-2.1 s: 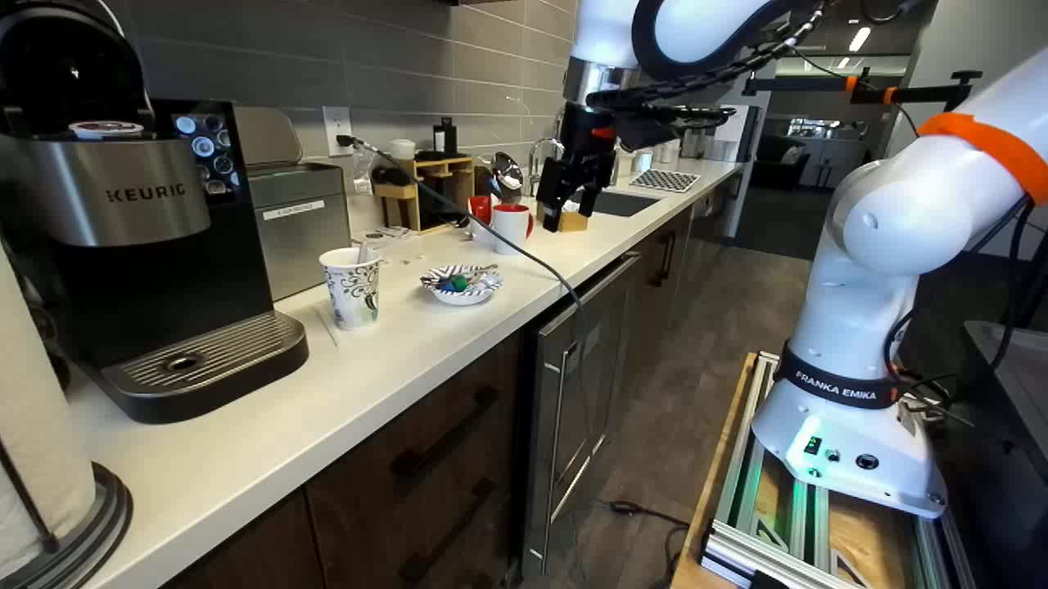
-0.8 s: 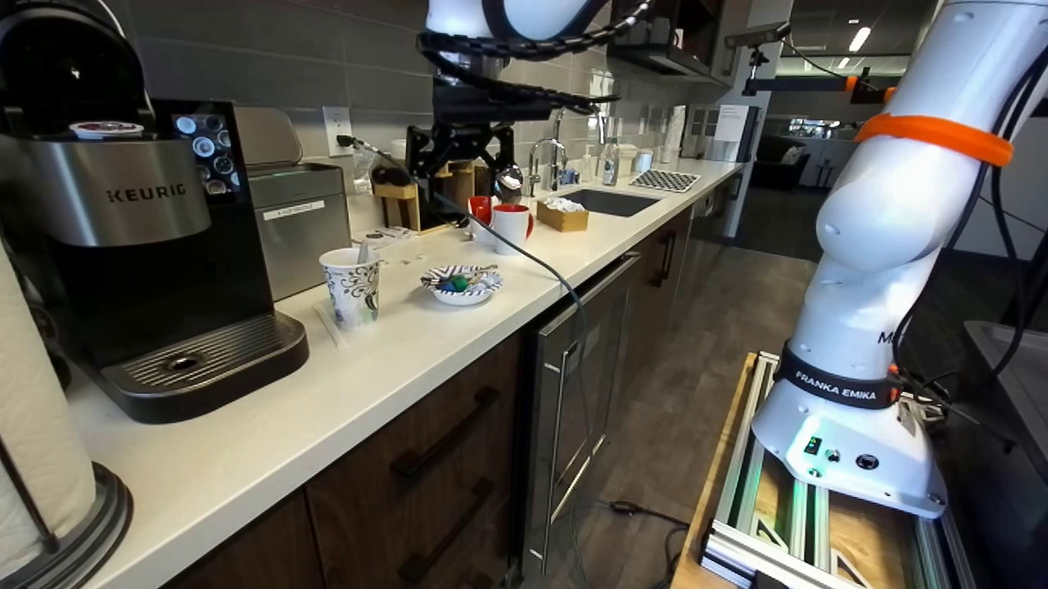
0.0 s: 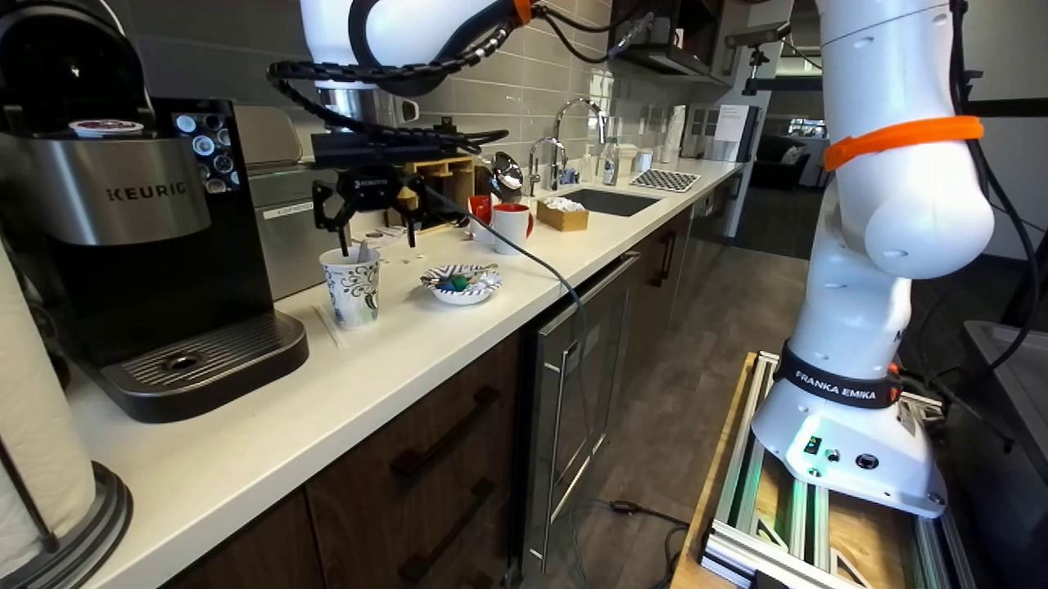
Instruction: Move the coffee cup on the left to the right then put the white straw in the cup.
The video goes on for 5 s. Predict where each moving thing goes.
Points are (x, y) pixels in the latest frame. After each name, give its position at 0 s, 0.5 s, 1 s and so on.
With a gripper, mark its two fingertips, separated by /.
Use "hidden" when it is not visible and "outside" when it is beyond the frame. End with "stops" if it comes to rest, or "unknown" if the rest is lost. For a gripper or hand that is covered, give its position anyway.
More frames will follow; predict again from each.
patterned paper coffee cup: (352, 288) (352, 288) (352, 288) (352, 288) (352, 274) (353, 235) (408, 189) (412, 195) (422, 199) (429, 216) (421, 227)
gripper: (411, 245)/(350, 254) (408, 236)/(350, 238) (400, 255)/(362, 257) (400, 259)/(369, 261) (380, 262)/(378, 262) (381, 205)/(379, 205) (441, 162)/(439, 161) (436, 177)/(434, 176) (450, 179)/(448, 178) (446, 196)/(444, 196) (439, 205)/(438, 205)

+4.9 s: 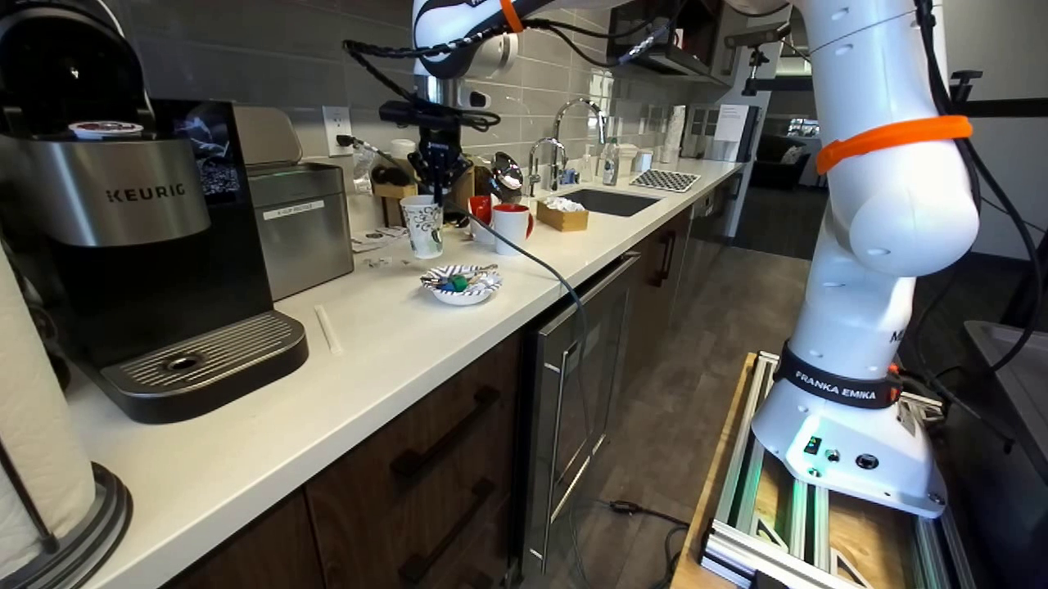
gripper: (442, 205)/(441, 205) (435, 208)/(433, 208) (436, 220)/(434, 220) (446, 223)/(424, 217) (438, 187)/(391, 176) (412, 192)/(355, 184) (395, 206)/(337, 201) (373, 242)/(319, 247) (355, 282)/(300, 290) (357, 291)/(304, 299) (355, 301)/(309, 310)

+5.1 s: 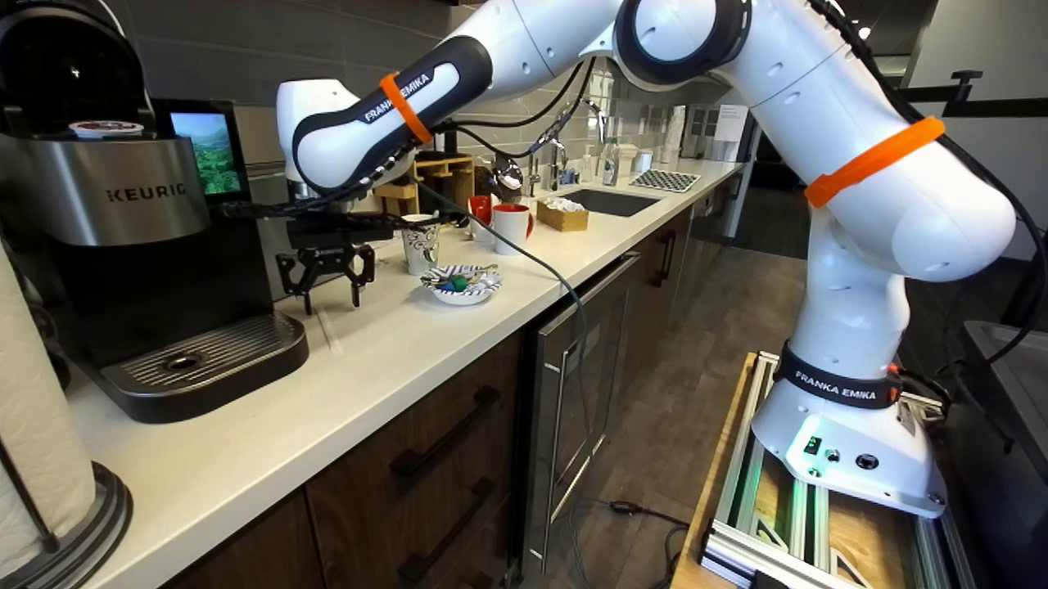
white straw: (327, 329) (341, 327) (341, 286) (339, 241) (371, 222) (412, 209) (421, 206) (421, 190) (429, 197) (432, 211) (431, 217)
gripper: (355, 303)/(311, 312) (342, 308)/(330, 310) (335, 306)/(333, 306) (328, 225)/(326, 225) (363, 143)/(361, 142) (416, 141)/(415, 141) (438, 148)/(437, 148) (438, 108)/(436, 108) (418, 117)/(417, 117) (420, 139)/(418, 139) (410, 152)/(409, 152)

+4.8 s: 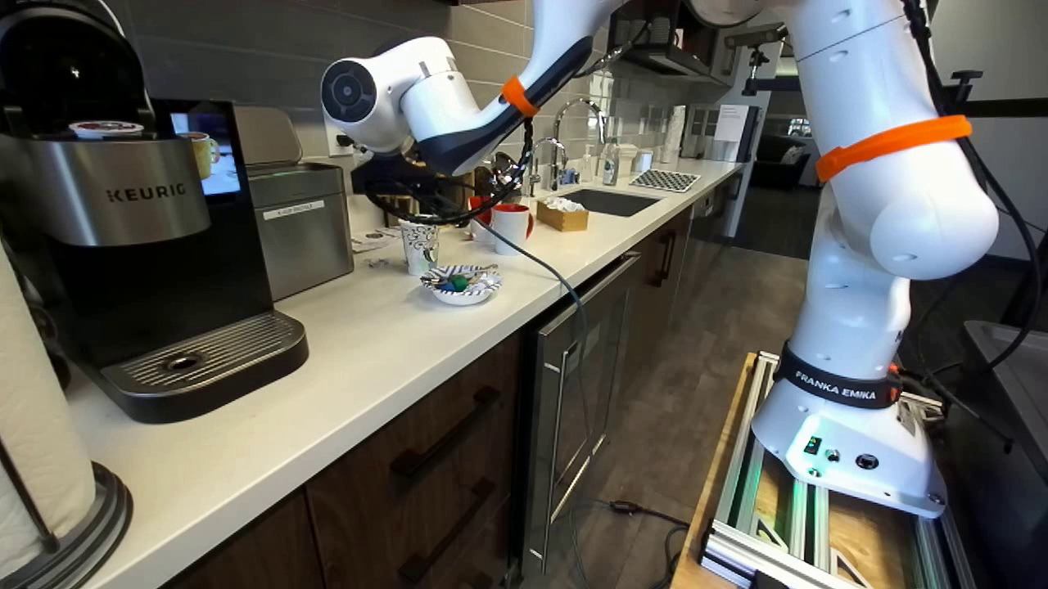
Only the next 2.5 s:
gripper: (412, 151)/(410, 151) (414, 158)/(413, 158) (422, 172)/(403, 172) (430, 171)/(388, 165) (416, 134)/(368, 111) (400, 153)/(344, 114)

